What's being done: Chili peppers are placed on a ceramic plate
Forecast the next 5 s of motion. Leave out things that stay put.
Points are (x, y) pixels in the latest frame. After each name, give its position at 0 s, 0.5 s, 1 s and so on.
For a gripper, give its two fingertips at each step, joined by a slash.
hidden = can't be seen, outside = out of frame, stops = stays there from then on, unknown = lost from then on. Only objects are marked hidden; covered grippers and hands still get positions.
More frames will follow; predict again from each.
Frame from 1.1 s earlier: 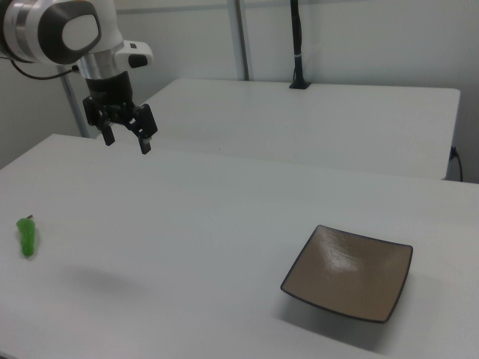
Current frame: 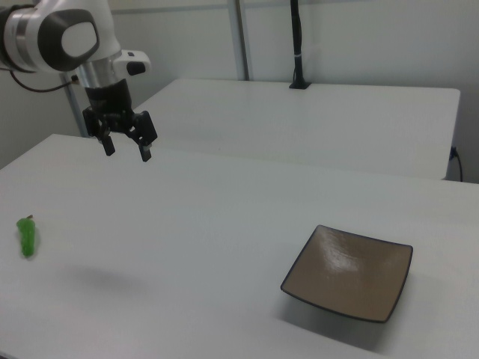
green chili pepper: (27, 236) (27, 236) (27, 236) (27, 236) (27, 236) (27, 236) (28, 234) (35, 220) (52, 205) (106, 192) (168, 189)
gripper: (146, 158)/(113, 153) (132, 160)/(99, 155) (84, 163)/(48, 161) (49, 195)/(12, 195) (39, 213)/(1, 217) (36, 226)/(1, 231) (31, 235)/(15, 237) (31, 224)/(18, 226) (54, 207)/(41, 209) (116, 192)/(103, 196) (188, 186)/(176, 190)

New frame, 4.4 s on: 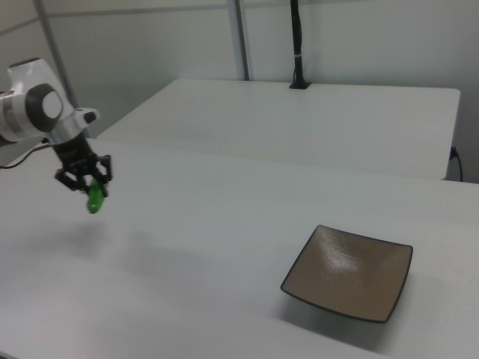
green chili pepper: (96, 193) (158, 189) (219, 186) (265, 212) (309, 241) (338, 261) (344, 267) (350, 273) stops
gripper: (104, 194)/(91, 198) (178, 184)/(165, 189) (231, 186)/(218, 189) (283, 193)/(269, 195) (318, 223)/(304, 223) (336, 235)/(304, 232) (314, 229)/(276, 223) (220, 193)/(187, 180) (169, 176)/(136, 166) (143, 180)/(112, 174) (149, 181)/(118, 174)

